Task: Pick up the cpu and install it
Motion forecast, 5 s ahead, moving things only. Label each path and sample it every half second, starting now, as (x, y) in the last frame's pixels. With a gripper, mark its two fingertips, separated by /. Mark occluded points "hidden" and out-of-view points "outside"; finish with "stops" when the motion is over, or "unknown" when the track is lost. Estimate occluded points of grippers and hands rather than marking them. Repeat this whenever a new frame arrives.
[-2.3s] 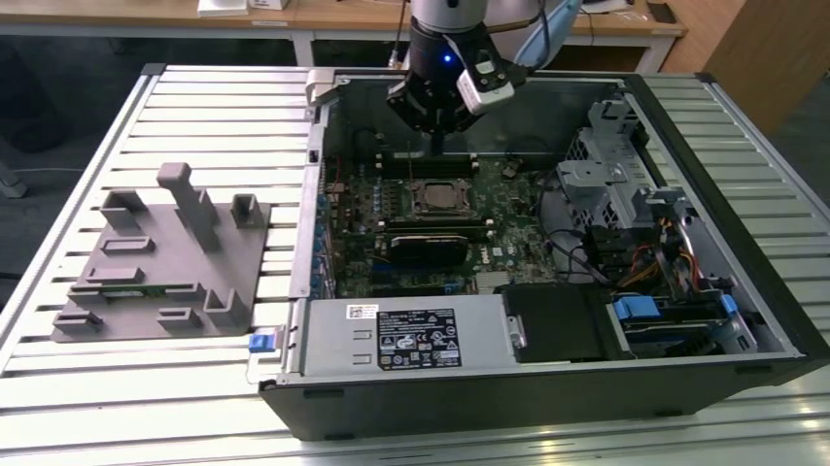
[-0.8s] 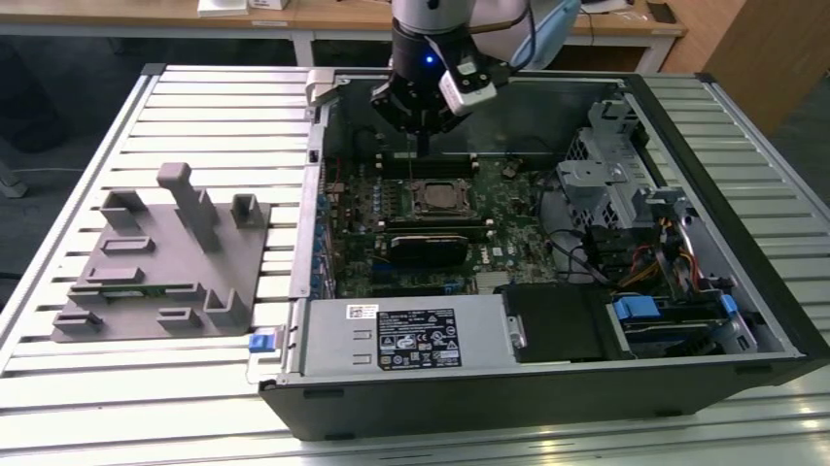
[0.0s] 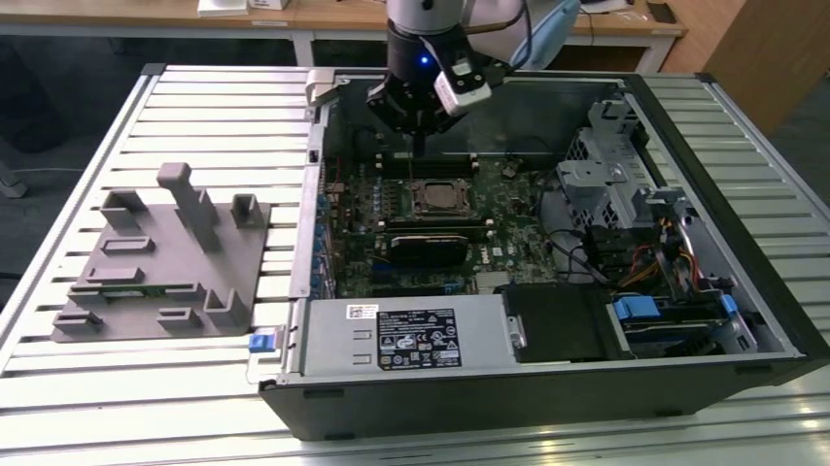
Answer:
metal CPU socket lever: (410, 164) (410, 164) (410, 164) (410, 164) (410, 164) (410, 164) (411, 165) (417, 166) (423, 168) (429, 169) (434, 171)
gripper: (419, 158)/(417, 158) (417, 158)/(415, 158) (413, 159)/(411, 159) (407, 160)/(406, 160) (404, 157)/(403, 157) (402, 155)/(400, 155) (404, 155)/(402, 155) (412, 155)/(410, 155) (420, 155)/(418, 155) stops

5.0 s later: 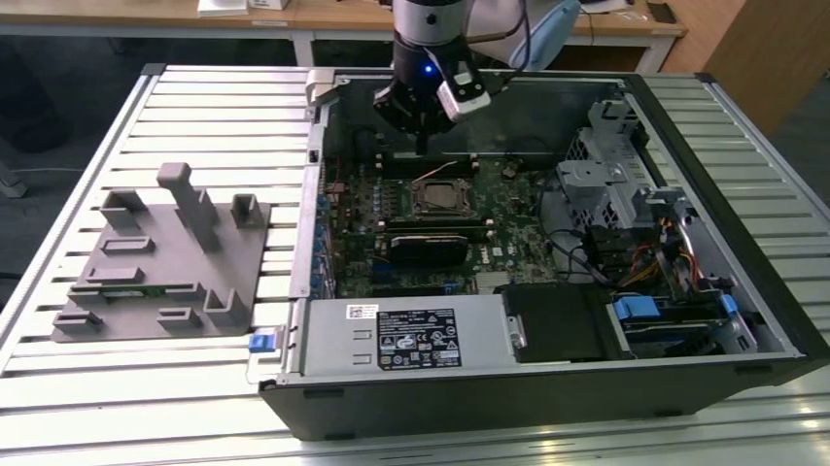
gripper: (422, 154)/(420, 154) (428, 156)/(426, 156) (431, 158)/(430, 158) (434, 161)/(433, 161) (437, 163)/(436, 163) (438, 164)/(436, 164) (439, 165)/(438, 165) (441, 166)/(439, 166) (443, 166)/(441, 166) stops

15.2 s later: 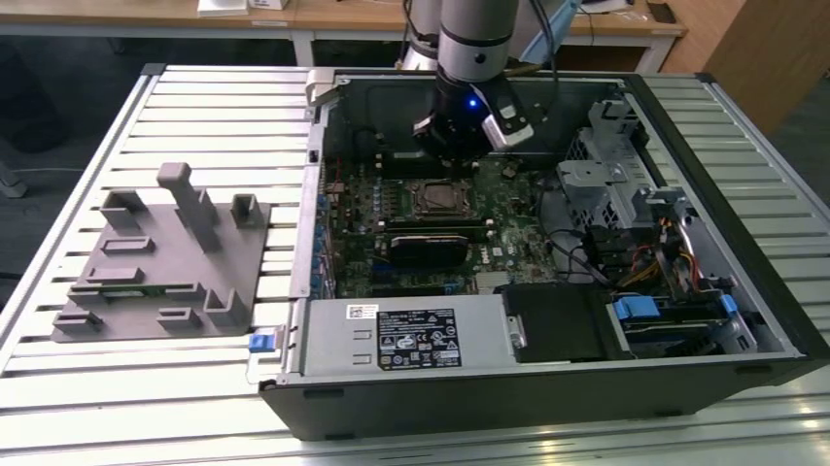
gripper: (454, 180)/(453, 180) (455, 184)/(453, 184) (455, 183)/(454, 183) (455, 181)/(454, 181) (456, 184)/(455, 184) (457, 190)/(456, 190) (456, 195)/(455, 195) (457, 201)/(455, 201) (457, 203)/(456, 203) (456, 202)/(455, 202) (448, 205)/(446, 205)

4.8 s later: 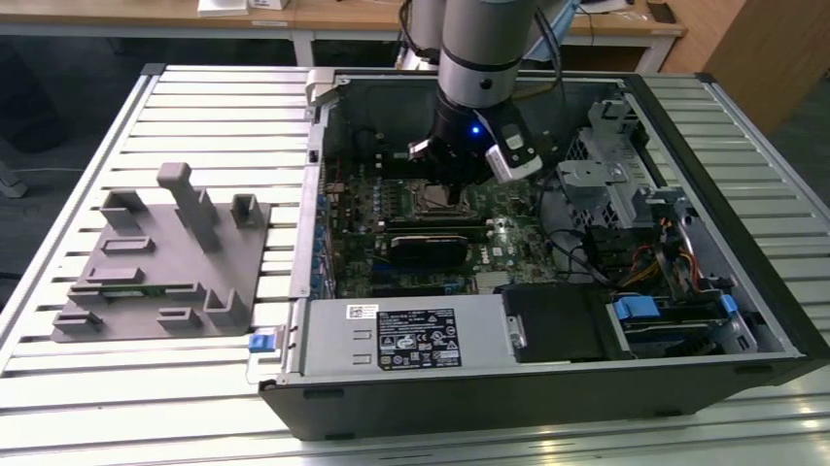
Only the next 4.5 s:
gripper: (451, 203)/(449, 203) (443, 206)/(442, 206) (434, 207)/(433, 207) (429, 208)/(428, 208) (428, 210)/(427, 210) (428, 214)/(426, 214) (426, 214)/(425, 214) (423, 215)/(421, 215) (417, 215)/(416, 215) (415, 216)/(414, 216)

